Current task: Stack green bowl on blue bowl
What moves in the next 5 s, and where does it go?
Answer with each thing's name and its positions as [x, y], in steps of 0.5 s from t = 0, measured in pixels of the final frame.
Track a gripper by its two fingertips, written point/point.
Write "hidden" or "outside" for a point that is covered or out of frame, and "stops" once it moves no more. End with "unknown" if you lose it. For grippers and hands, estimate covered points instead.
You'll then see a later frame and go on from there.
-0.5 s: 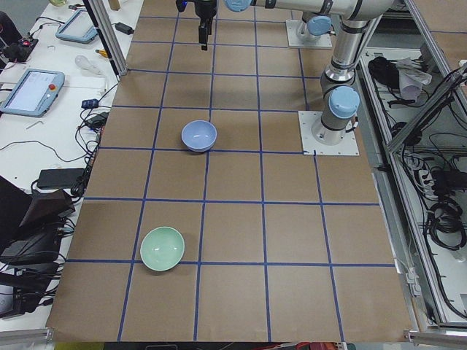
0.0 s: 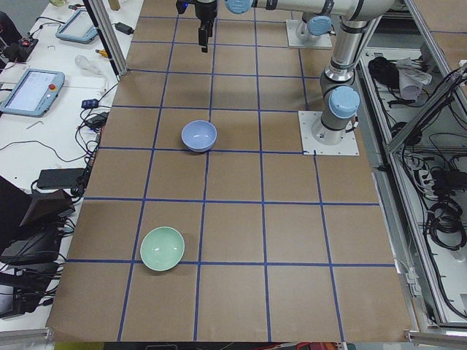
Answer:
green bowl: [162, 249] [162, 249] [162, 249] [162, 249] [162, 249] [162, 248] [162, 248] [161, 247] [162, 224] [170, 183] [183, 136]
robot gripper: [204, 52]/[207, 39] [196, 104]/[208, 93] [188, 156]/[209, 146] [180, 207]/[209, 199] [173, 230]/[203, 227] [171, 244]/[197, 245] [175, 246]/[192, 246] [179, 247]/[186, 247] [182, 225]/[186, 224] [190, 184]/[194, 183] [202, 136]/[205, 135]

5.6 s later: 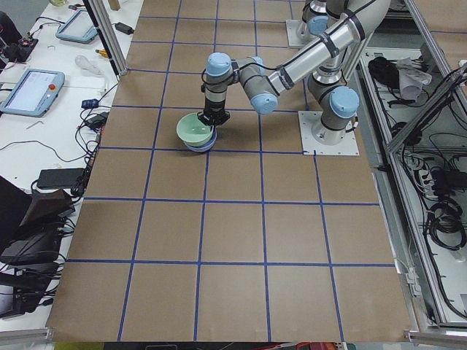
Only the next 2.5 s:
robot gripper: [212, 129]/[215, 128] [209, 119]/[220, 115] [207, 109]/[224, 102] [207, 96]/[227, 87] [214, 77]/[226, 66] [221, 57]/[224, 45]

